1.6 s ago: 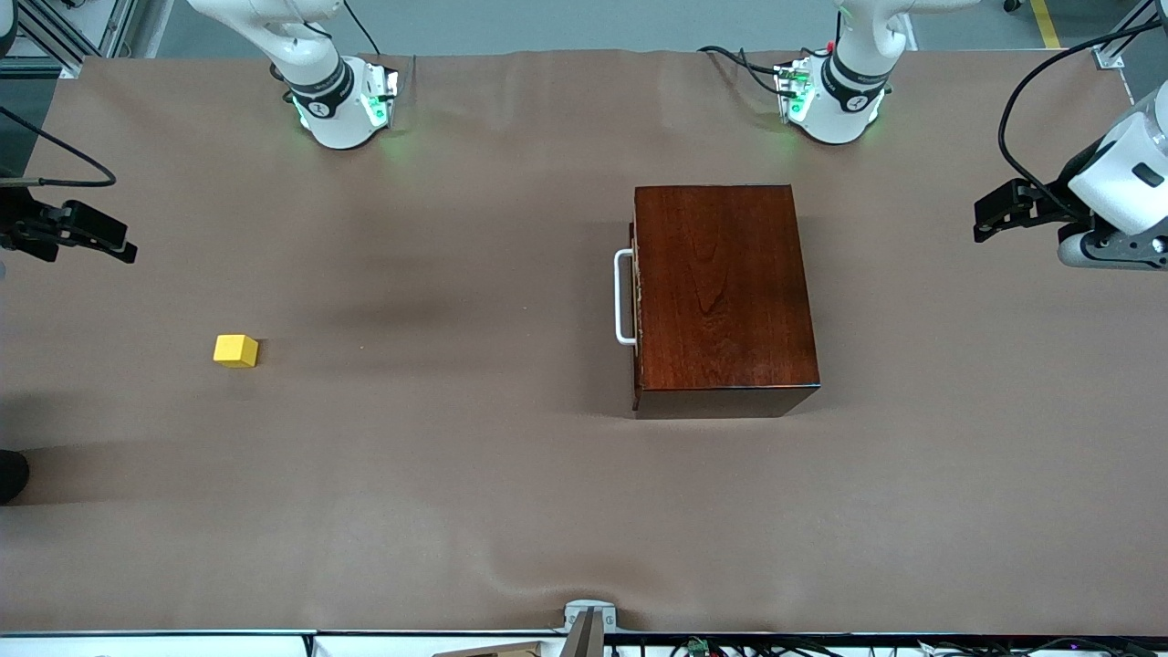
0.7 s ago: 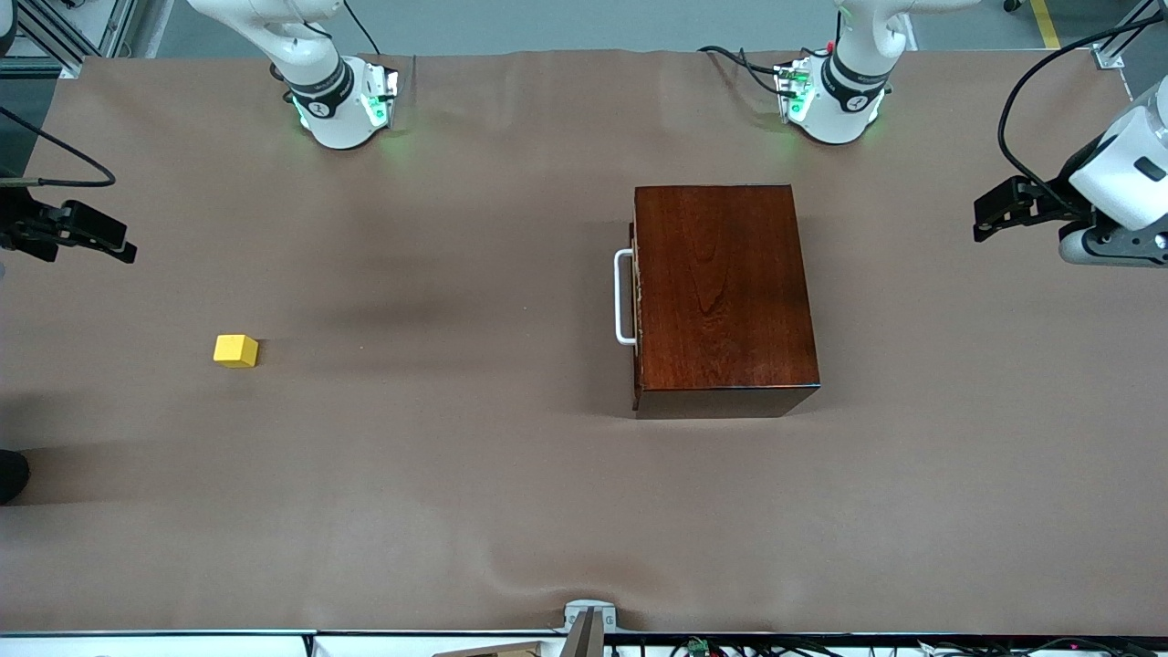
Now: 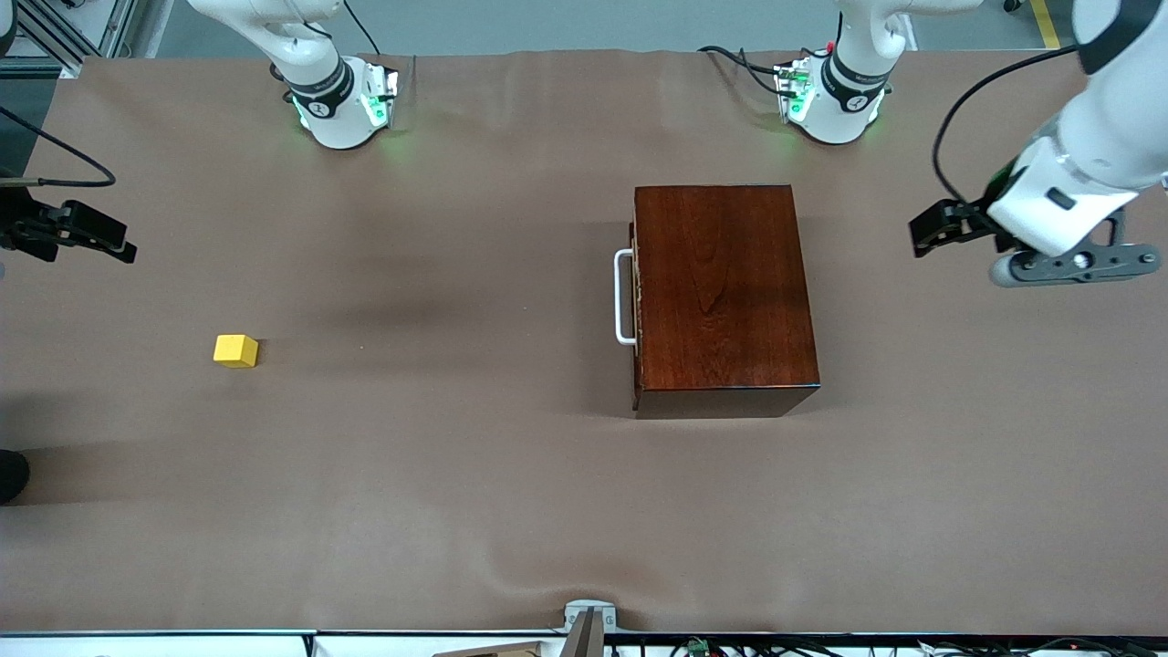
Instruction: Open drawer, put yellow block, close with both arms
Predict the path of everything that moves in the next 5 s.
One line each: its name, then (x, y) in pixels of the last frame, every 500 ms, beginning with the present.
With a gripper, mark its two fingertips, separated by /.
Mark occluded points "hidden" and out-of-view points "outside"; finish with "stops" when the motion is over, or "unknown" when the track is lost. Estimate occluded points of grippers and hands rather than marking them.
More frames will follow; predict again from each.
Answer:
robot's left gripper: (916, 252)/(991, 246) (847, 265)/(919, 252) (786, 273)/(855, 255) (738, 287)/(804, 266) (683, 296)/(745, 274) (647, 303)/(707, 282) (624, 305)/(682, 284) (601, 310)/(658, 291) (584, 305)/(640, 288) (571, 304)/(626, 289) (560, 303)/(614, 291)

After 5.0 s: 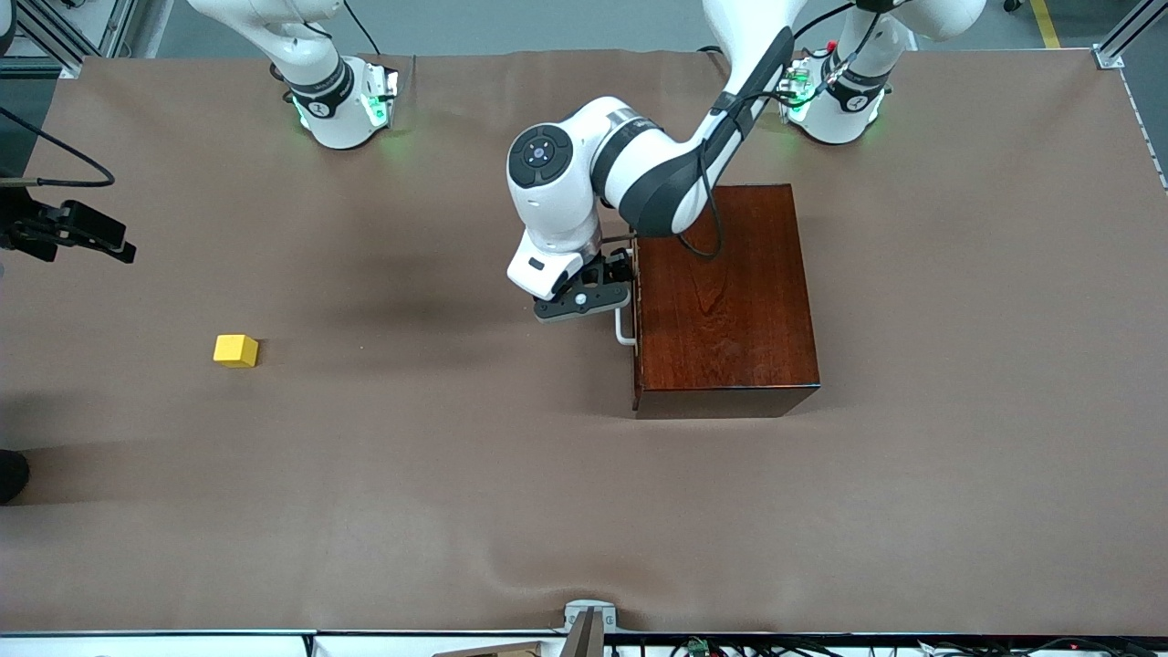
wooden drawer with white handle: (701, 299) (701, 299) (701, 299) (701, 299) (700, 299) (696, 299) (687, 300) (673, 301) (662, 301) (653, 301) (647, 301)
robot's left gripper: (560, 302)/(613, 291) (563, 301)/(615, 292) (568, 302)/(619, 292) (571, 304)/(621, 295) (571, 304)/(620, 295) (563, 305)/(613, 296) (554, 309)/(604, 300) (541, 310)/(591, 301) (530, 310)/(581, 301) (521, 307)/(571, 300) (515, 307)/(565, 300)

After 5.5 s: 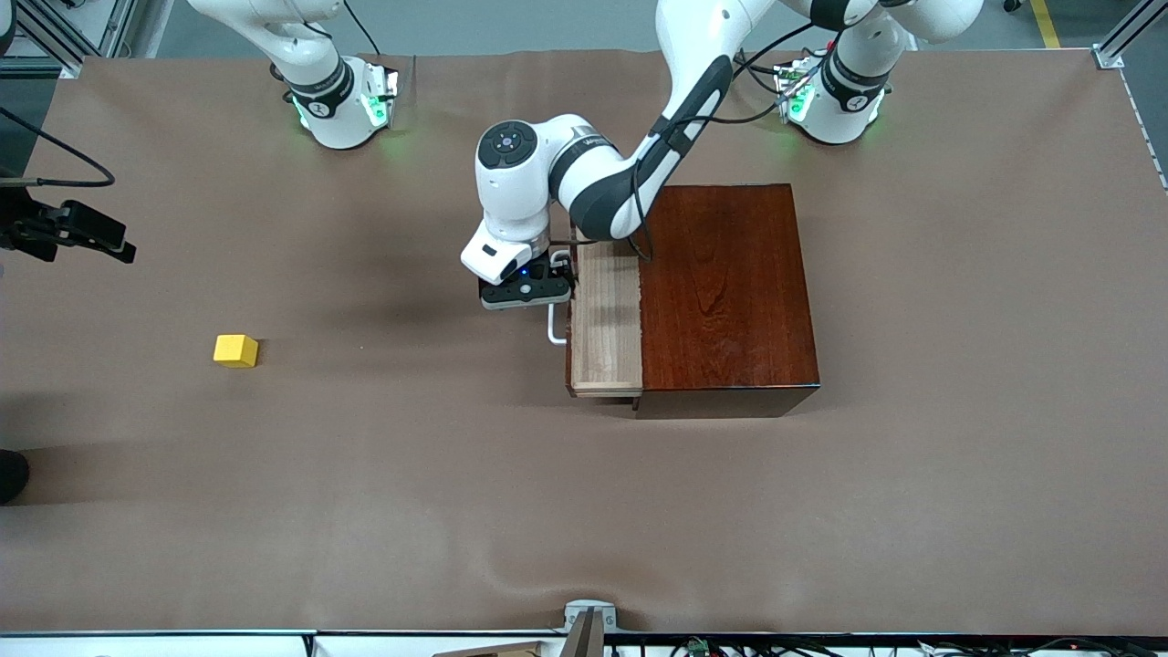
robot's left gripper: (502, 306)/(553, 300) (493, 305)/(545, 301) (489, 306)/(540, 302) (487, 305)/(539, 301) (487, 295)/(542, 291) (509, 292)/(572, 283) (579, 303)/(644, 286) (675, 306)/(741, 285) (754, 306)/(821, 286) (821, 300)/(890, 283) (882, 285)/(951, 273)
robot's right gripper: (57, 254)/(129, 255) (57, 254)/(129, 255) (57, 254)/(129, 255) (57, 254)/(129, 255) (56, 255)/(129, 256) (51, 255)/(124, 256) outside/(16, 259) (25, 313)/(91, 311) (141, 349)/(194, 347) (189, 363)/(237, 358) (205, 356)/(250, 350)

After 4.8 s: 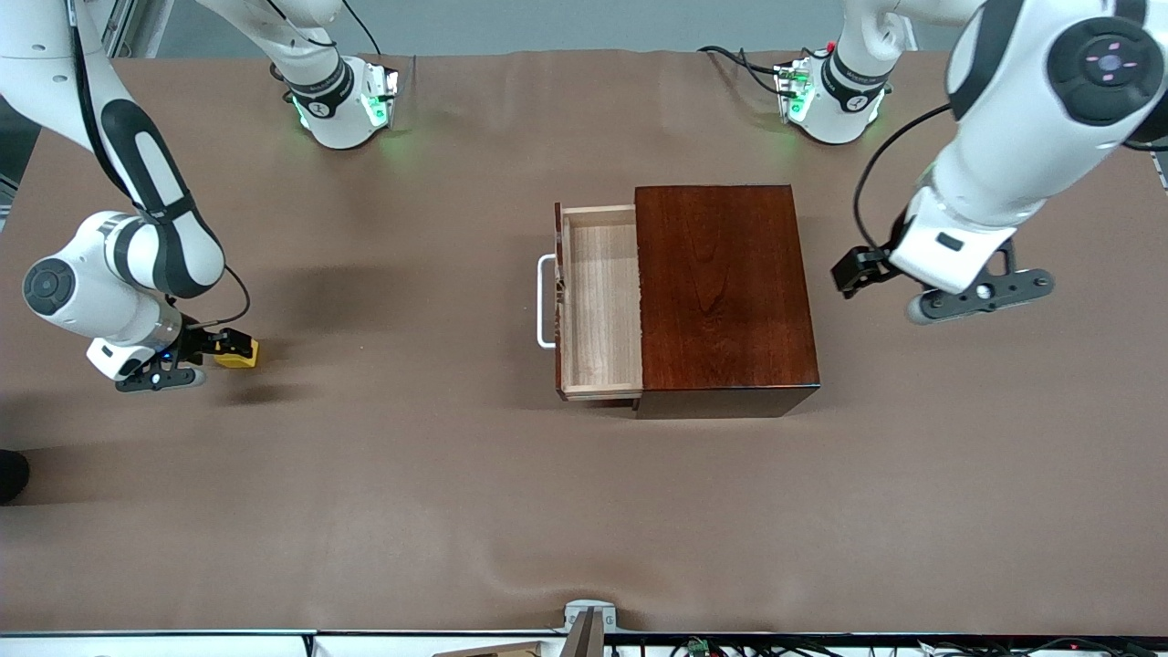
yellow block: (235, 350) (234, 350) (216, 347) (134, 330) (290, 322) (445, 314) (565, 309) (588, 333) (595, 341) stops
robot's left gripper: (847, 293)/(915, 278) (915, 277)/(985, 266) (970, 270)/(1040, 260) (1036, 246)/(1110, 241) (1041, 240)/(1114, 237) (1036, 239)/(1108, 237) (1033, 238)/(1104, 236) stops
robot's right gripper: (199, 358)/(246, 352) (215, 355)/(250, 350) (202, 349)/(229, 346) (117, 336)/(151, 330) (226, 331)/(263, 331) (433, 309)/(470, 309) (544, 317)/(578, 312) (566, 341)/(599, 335) (574, 345)/(606, 342) (575, 343)/(614, 341) (561, 321)/(617, 318)

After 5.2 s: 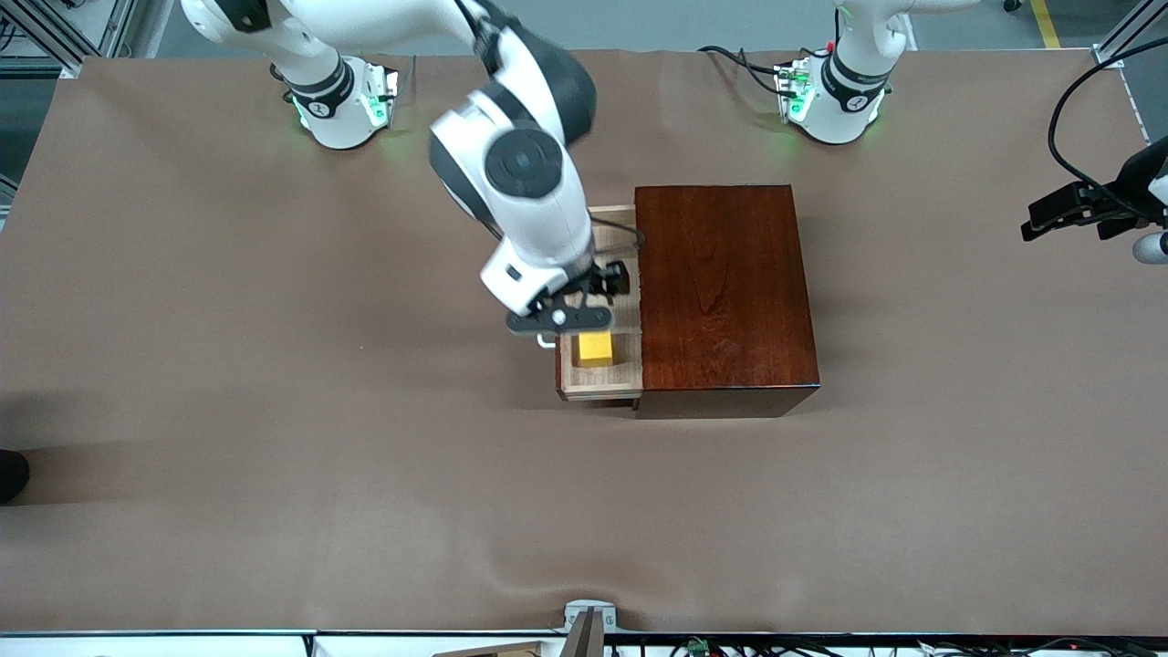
robot's left gripper: (1027, 235)/(1097, 233) (1003, 239)/(1073, 234) (920, 246)/(988, 236) (846, 251)/(910, 233) (786, 257)/(844, 228) (724, 267)/(774, 230) (684, 273)/(728, 230) (652, 278)/(691, 232) (627, 276)/(660, 228) (584, 281)/(607, 231) (552, 300)/(562, 250)
robot's right gripper: (547, 301)/(607, 298) (389, 273)/(460, 274) (164, 273)/(238, 272) (62, 259)/(136, 260) (50, 255)/(124, 257) (53, 255)/(128, 257) (54, 257)/(129, 258) (53, 260)/(128, 262) (53, 260)/(127, 262) (51, 260)/(125, 262) (43, 259)/(117, 262)

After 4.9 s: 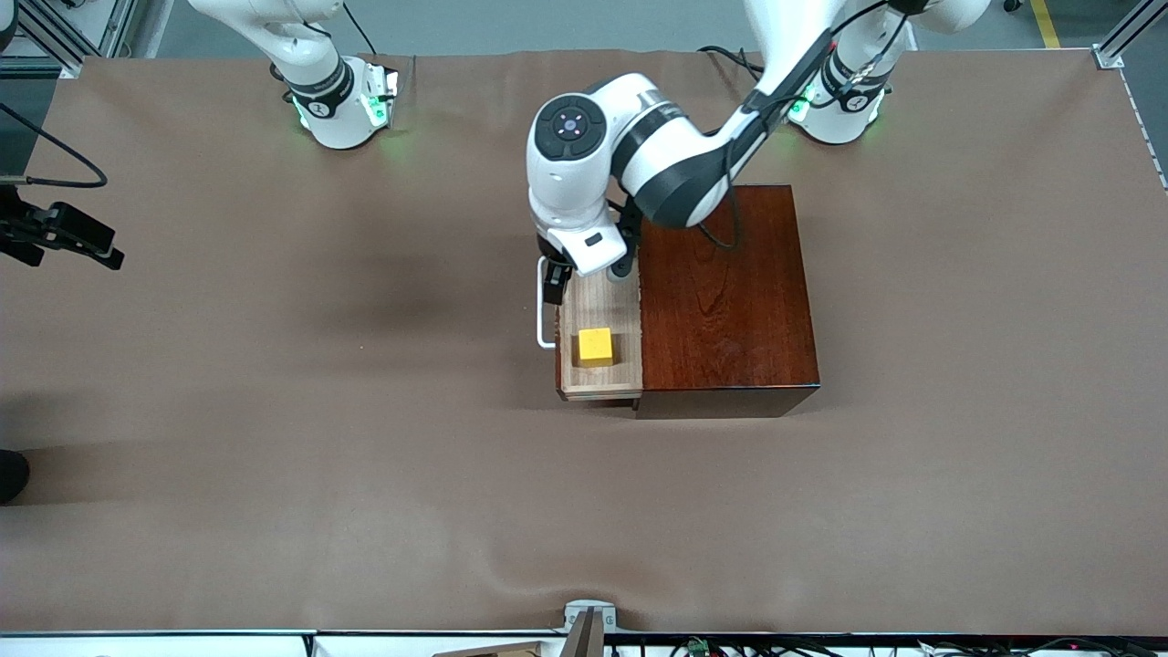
yellow block: (595, 347) (595, 347) (595, 347) (595, 347) (595, 347) (614, 345) (639, 345) hidden hidden hidden hidden
wooden drawer with white handle: (624, 301) (624, 301) (624, 301) (624, 301) (625, 301) (643, 301) (670, 301) (692, 300) stops
robot's left gripper: (557, 294)/(570, 243) (535, 314)/(538, 266) (539, 320)/(539, 273) (541, 320)/(542, 273) (546, 316)/(548, 268) (568, 320)/(567, 271) (597, 321)/(593, 271) (633, 325)/(627, 275) (632, 326)/(626, 276) (634, 332)/(626, 278) (697, 366)/(690, 306)

